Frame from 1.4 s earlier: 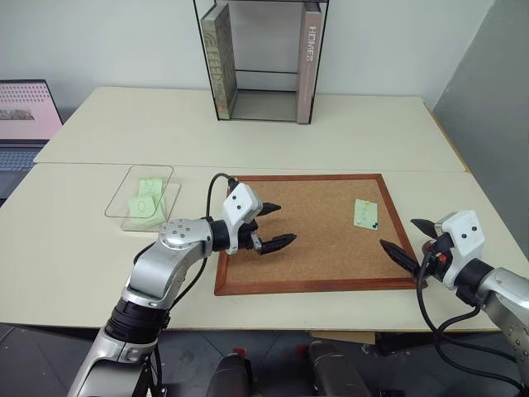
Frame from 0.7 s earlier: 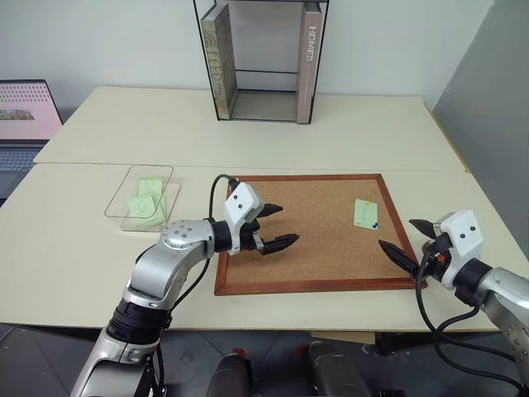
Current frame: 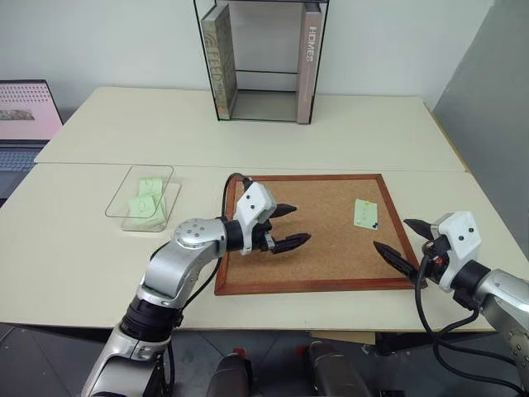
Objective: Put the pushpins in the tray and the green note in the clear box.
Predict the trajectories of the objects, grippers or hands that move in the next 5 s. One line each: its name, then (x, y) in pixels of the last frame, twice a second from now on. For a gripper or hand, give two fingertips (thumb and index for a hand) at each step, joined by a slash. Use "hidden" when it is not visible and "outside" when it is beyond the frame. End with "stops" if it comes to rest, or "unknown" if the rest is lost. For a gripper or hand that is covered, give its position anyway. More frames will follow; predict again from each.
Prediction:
left gripper: (298, 208)/(312, 236) (310, 220)/(319, 238) (322, 231)/(326, 240) (328, 238)/(329, 241) (328, 238)/(329, 241) (329, 239)/(330, 241) stops
right gripper: (403, 220)/(373, 241) (394, 211)/(366, 228) (385, 203)/(359, 215) (376, 200)/(359, 206) (370, 199)/(364, 202) (370, 198)/(366, 201) (397, 219)/(394, 222) (431, 246)/(428, 249) (441, 252)/(434, 254) (444, 221)/(413, 228) (402, 216)/(371, 223)
human hand on the left: outside outside outside outside outside outside outside outside (19, 158)/(36, 154) (10, 151)/(27, 144) outside

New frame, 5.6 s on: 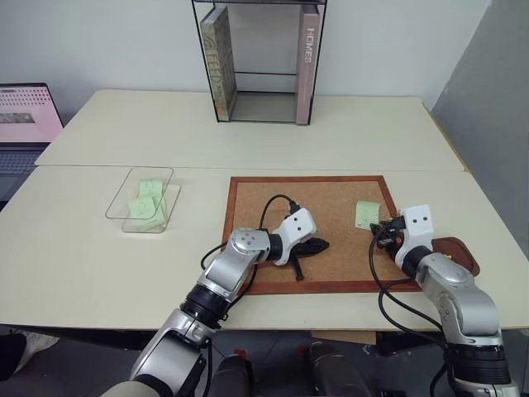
green paper note: (367, 215) (366, 214) (369, 216) (365, 214) (365, 214) (367, 215) (367, 215) (367, 215) (369, 198) (369, 184) (356, 185)
left gripper: (329, 242)/(330, 245) (328, 242)/(329, 245) (331, 243)/(331, 246) (327, 241)/(328, 244) (328, 241)/(329, 244) (329, 242)/(330, 245) (330, 242)/(331, 245) (329, 242)/(330, 245) (328, 218)/(330, 222) (326, 189)/(332, 197) (343, 188)/(347, 190)
right gripper: (374, 223)/(370, 225) (375, 207)/(371, 210) (408, 203)/(404, 205) (452, 255)/(448, 258) (465, 240)/(448, 251) (384, 214)/(365, 222) (369, 216)/(355, 221) (359, 218)/(355, 220) (361, 203)/(358, 206) (362, 190)/(359, 194) (347, 200)/(345, 203)

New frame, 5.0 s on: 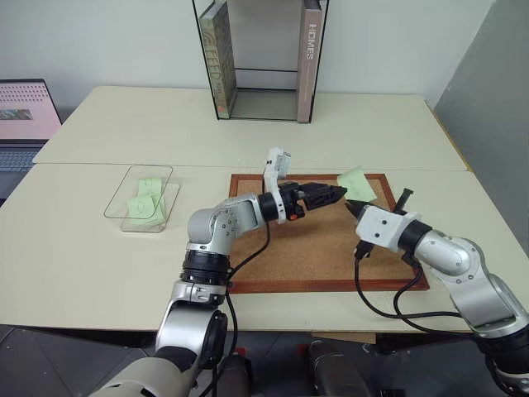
green paper note: (356, 185) (342, 191) (342, 191) (340, 192) (339, 193) (338, 194) (341, 195) (341, 197) (328, 180) (240, 156) (144, 168)
left gripper: (343, 188)/(347, 190) (354, 187)/(357, 189) (345, 186)/(347, 189) (343, 186)/(345, 188) (343, 186)/(344, 189) (342, 187)/(344, 189) (345, 188)/(347, 190) (345, 189)/(347, 192) (332, 173)/(334, 175) (240, 147)/(242, 150) (134, 156)/(143, 159)
right gripper: (347, 200)/(345, 203) (333, 208)/(331, 211) (330, 208)/(328, 212) (366, 214)/(361, 223) (413, 222)/(404, 239) (460, 231)/(446, 255) (473, 253)/(452, 265) (479, 246)/(447, 248) (457, 228)/(423, 235) (381, 184)/(357, 206) (318, 180)/(306, 209)

